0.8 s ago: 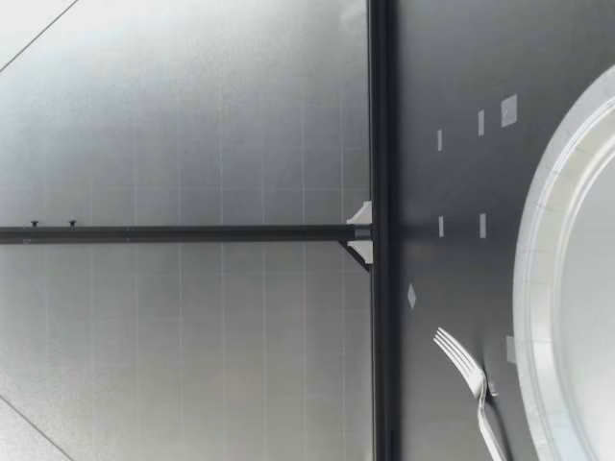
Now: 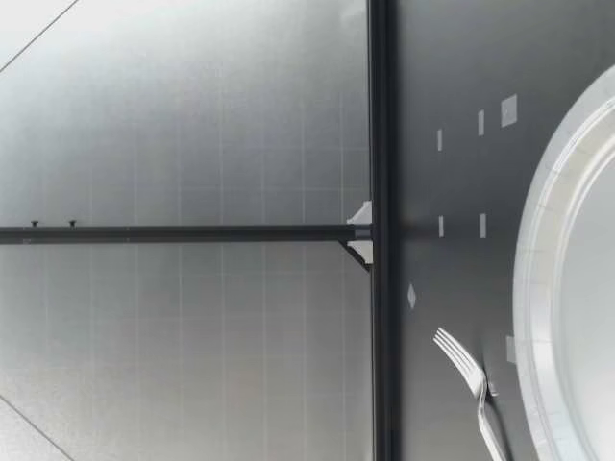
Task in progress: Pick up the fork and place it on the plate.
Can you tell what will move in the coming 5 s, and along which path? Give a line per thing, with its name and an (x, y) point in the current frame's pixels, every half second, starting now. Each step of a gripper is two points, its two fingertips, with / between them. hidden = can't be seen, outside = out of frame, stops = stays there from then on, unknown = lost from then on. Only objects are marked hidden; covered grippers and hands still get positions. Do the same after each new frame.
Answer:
clear plastic fork: (477, 394) (477, 394) (477, 394) (477, 394) (477, 393) (437, 378) (231, 323) (24, 268) (34, 251) (35, 253) (41, 249)
robot's left gripper: outside outside (450, 459)/(467, 440) (473, 440)/(495, 420) (477, 438)/(498, 420) (493, 433)/(494, 431) (78, 302)/(76, 300) outside outside outside outside
robot's right gripper: outside outside outside outside outside outside outside (101, 207)/(127, 208) (67, 242)/(112, 244) (103, 252)/(141, 250) (68, 245)/(110, 244)

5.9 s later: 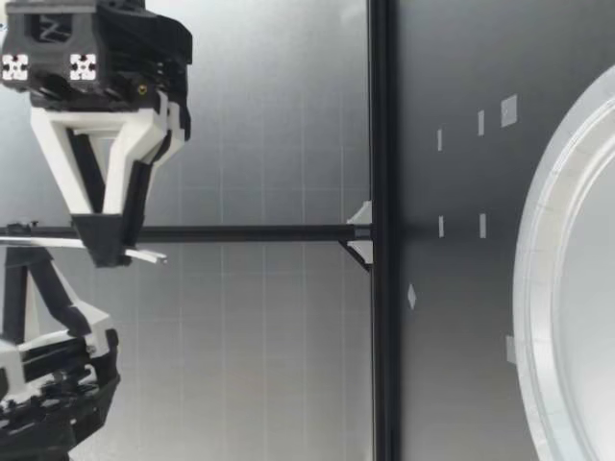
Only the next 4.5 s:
clear plastic fork: (53, 242) (118, 96) (362, 33) (537, 53) (580, 72) hidden hidden hidden hidden hidden
robot's left gripper: (41, 243)/outside (129, 328)/(54, 343) (151, 396)/(88, 416) (156, 398)/(93, 417) (146, 421)/(82, 449) (142, 432)/outside (145, 436)/outside (152, 438)/outside (155, 443)/outside outside
robot's right gripper: (110, 248)/(115, 247) (220, 40)/(221, 40) outside outside outside outside outside (257, 148)/(287, 144) (197, 131)/(231, 143) (200, 124)/(232, 137)

